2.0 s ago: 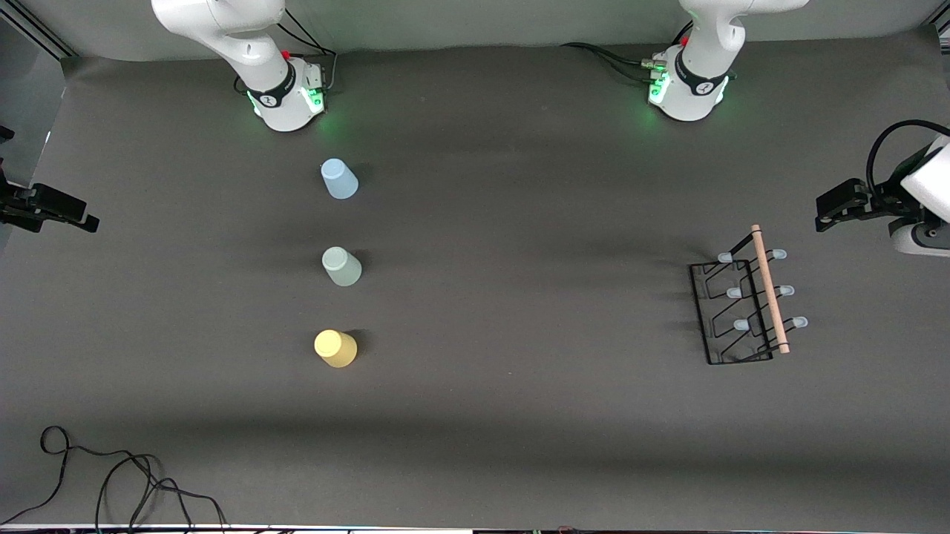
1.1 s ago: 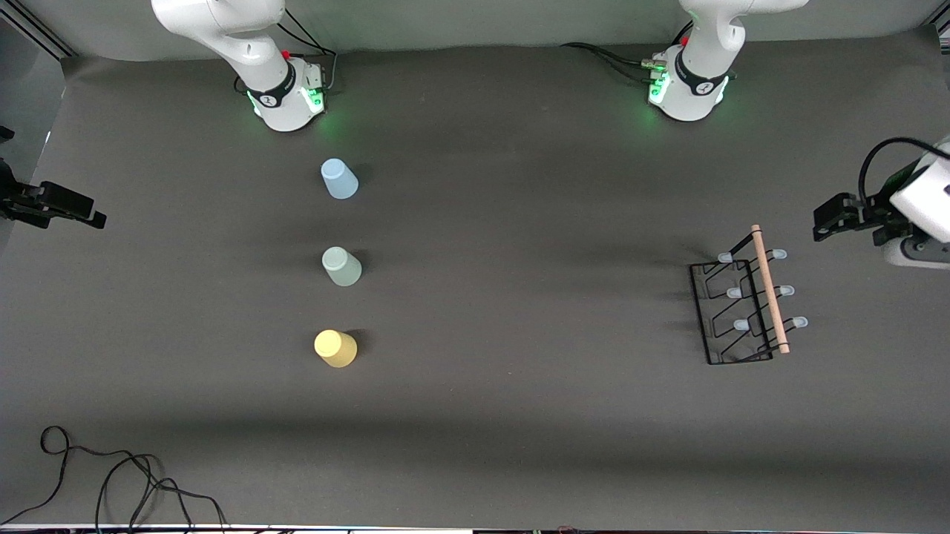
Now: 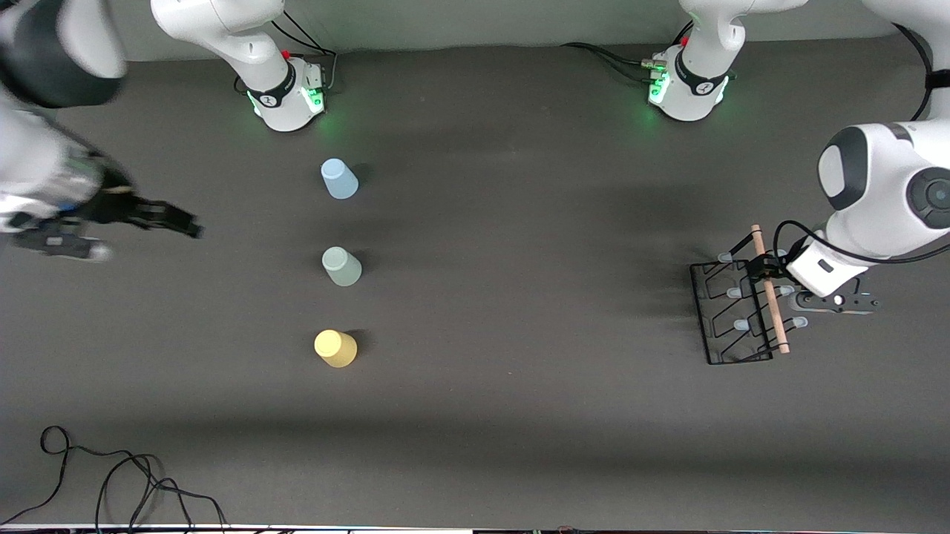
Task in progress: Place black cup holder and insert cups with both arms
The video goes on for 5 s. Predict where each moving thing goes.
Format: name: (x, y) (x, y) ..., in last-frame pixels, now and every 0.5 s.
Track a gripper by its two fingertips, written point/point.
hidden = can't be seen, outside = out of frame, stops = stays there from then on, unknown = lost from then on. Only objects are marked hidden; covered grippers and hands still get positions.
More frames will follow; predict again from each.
black wire cup holder with wooden handle: (744, 301) (744, 301) (746, 302) (715, 313) (595, 286) (512, 277) (480, 268) (462, 270) stops
pale green cup: (341, 266) (341, 266) (341, 266) (341, 266) (341, 266) (341, 267) (335, 262) (324, 253) (319, 254) (323, 252) (378, 227)
robot's left gripper: (754, 278)/(795, 280) (747, 273)/(769, 273) (763, 285)/(768, 285) (717, 293)/(722, 292) (597, 274)/(602, 273) (505, 248)/(510, 247) (472, 255)/(477, 254) (452, 248)/(456, 248) (444, 250)/(463, 248) (437, 246)/(482, 240) (533, 248)/(586, 240)
robot's right gripper: (151, 225)/(196, 233) (248, 243)/(287, 252) (297, 258)/(334, 268) (313, 267)/(348, 276) (316, 263)/(350, 272) (327, 263)/(353, 269) (321, 257)/(348, 262) (307, 246)/(336, 253) (304, 247)/(332, 254) (306, 246)/(334, 255) (362, 218)/(389, 229)

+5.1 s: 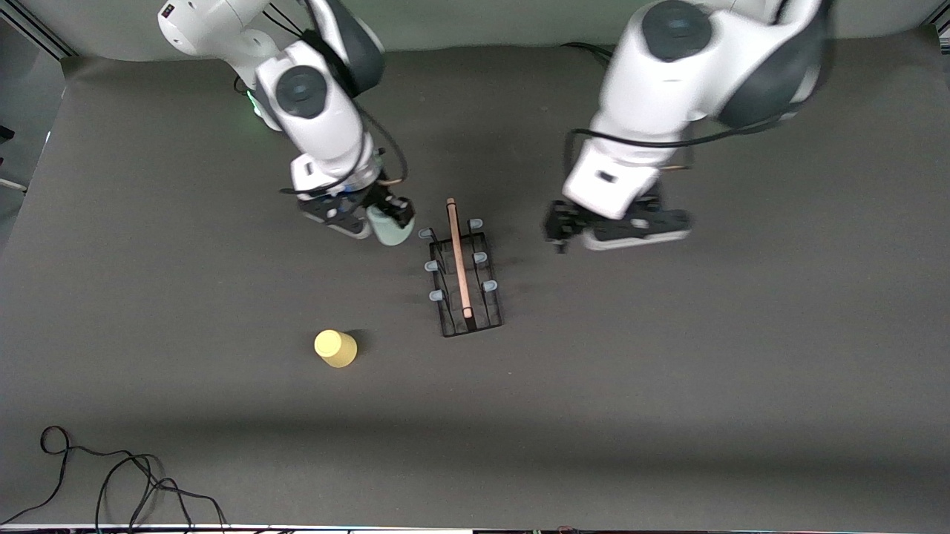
pale green cup: (389, 223) (425, 227) (428, 235) stops
yellow cup: (335, 349) (335, 349) (335, 349) (335, 349) (335, 349) (335, 349) (335, 349) (335, 349) (335, 349) (339, 347) (375, 313)
robot's left gripper: (560, 249)/(614, 241) (713, 264)/(772, 258) (826, 231)/(889, 233) (813, 225)/(876, 228) (806, 221)/(868, 226) (806, 221)/(868, 226) (804, 221)/(866, 225) (803, 218)/(864, 222) (800, 215)/(860, 219) (804, 217)/(866, 221) (808, 220)/(871, 224)
robot's right gripper: (375, 213)/(402, 224) (413, 217)/(439, 229) (414, 224)/(444, 238) (395, 226)/(433, 244) (312, 279)/(353, 293) (293, 326)/(330, 339) (297, 338)/(333, 350) (307, 343)/(342, 356) (315, 343)/(349, 355) (321, 345)/(347, 354) (354, 308)/(380, 323)

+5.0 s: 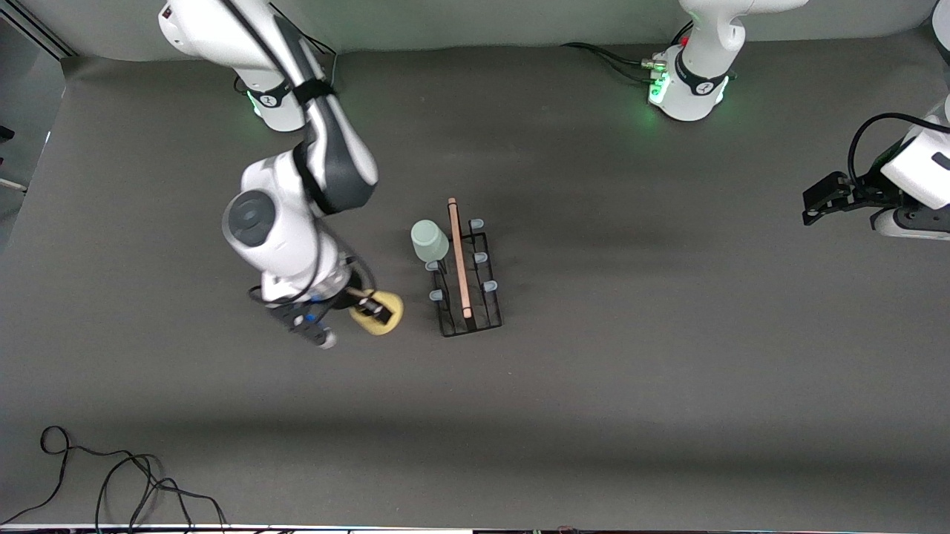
yellow cup: (377, 311) (426, 285) (429, 286) (433, 291) (437, 296) stops
robot's right gripper: (358, 306)/(384, 321) (411, 276)/(436, 292) (413, 279)/(437, 296) (417, 287)/(442, 303) (415, 284)/(445, 304) (407, 288)/(442, 311) (291, 260)/(336, 279) (153, 234)/(208, 242) (143, 233)/(199, 241) (144, 241)/(199, 248) (141, 243)/(197, 247)

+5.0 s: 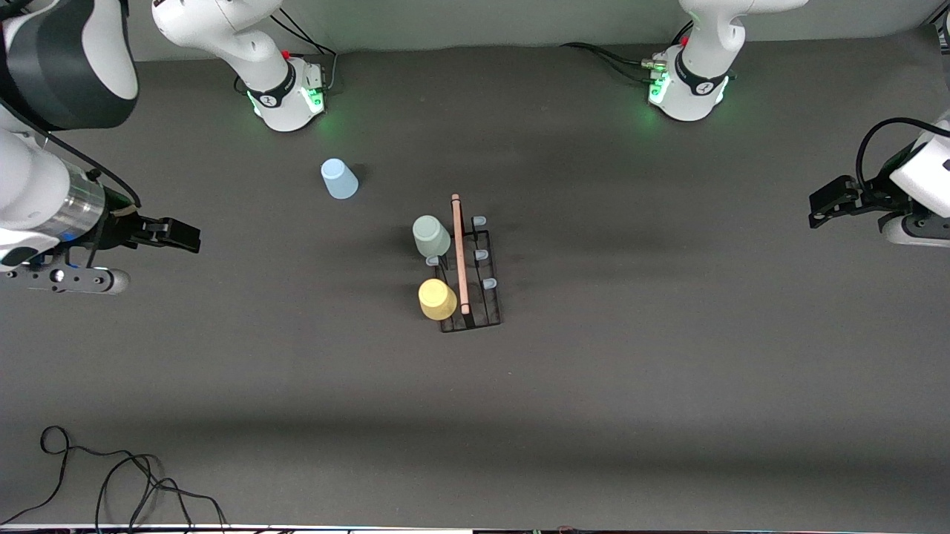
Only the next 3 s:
robot's right gripper: (140, 243)/(196, 247) (121, 239)/(176, 242) (112, 230)/(168, 233) stops

